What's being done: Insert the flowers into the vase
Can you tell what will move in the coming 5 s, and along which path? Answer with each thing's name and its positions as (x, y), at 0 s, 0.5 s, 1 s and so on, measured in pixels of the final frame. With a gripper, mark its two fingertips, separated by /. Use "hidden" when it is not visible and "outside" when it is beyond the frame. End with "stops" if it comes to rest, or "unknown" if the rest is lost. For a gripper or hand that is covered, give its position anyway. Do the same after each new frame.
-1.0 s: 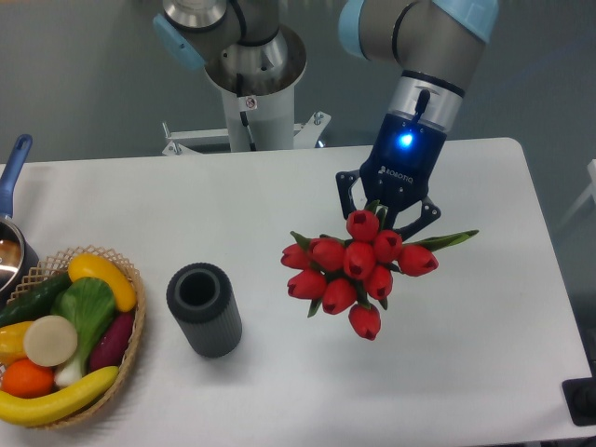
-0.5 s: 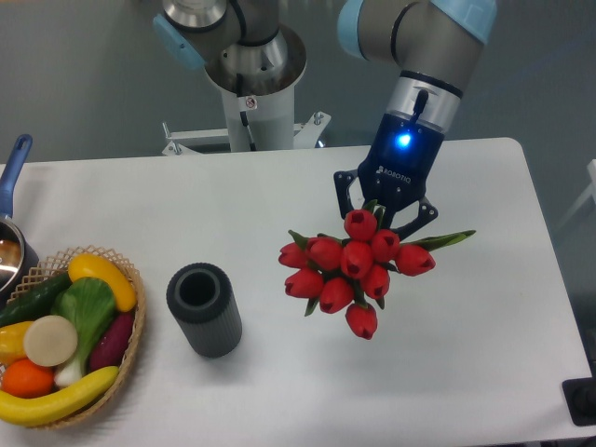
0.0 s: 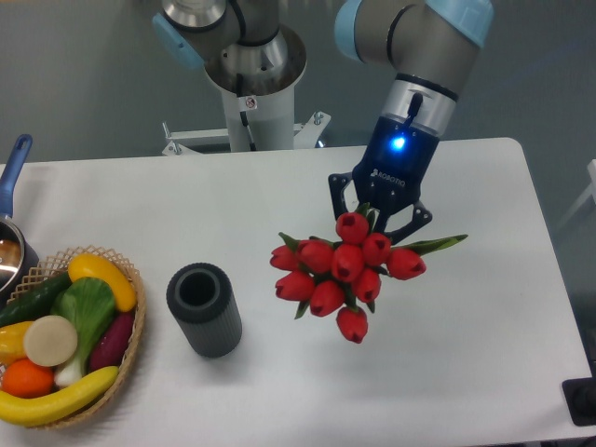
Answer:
red tulip bouquet: (347, 270) (271, 249) (181, 196) (145, 184) (145, 203) (155, 230) (173, 254) (187, 270) (197, 278) (218, 269) (222, 268)
gripper: (361, 268)/(344, 260) (292, 269)/(276, 258) (200, 246)/(189, 232) (163, 233)/(154, 219) (159, 251)/(151, 236) (164, 262)/(156, 247) (181, 280)/(172, 266) (194, 294)/(186, 280) (198, 300)/(189, 284) (217, 309)/(194, 274) (229, 311)/(197, 262)

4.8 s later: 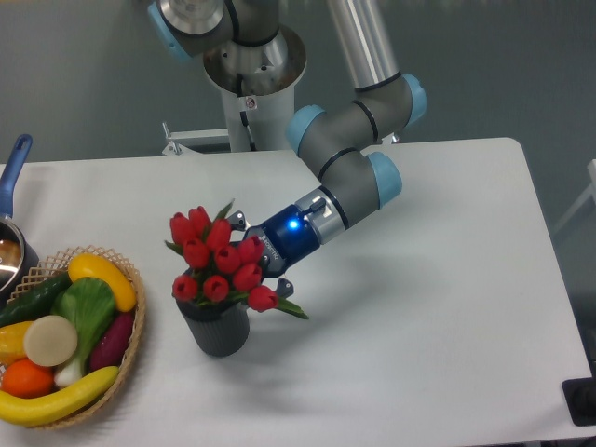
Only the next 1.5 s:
gripper: (221, 310)/(195, 270) (233, 310)/(201, 263) (260, 296)/(224, 253) (372, 232)/(322, 209)

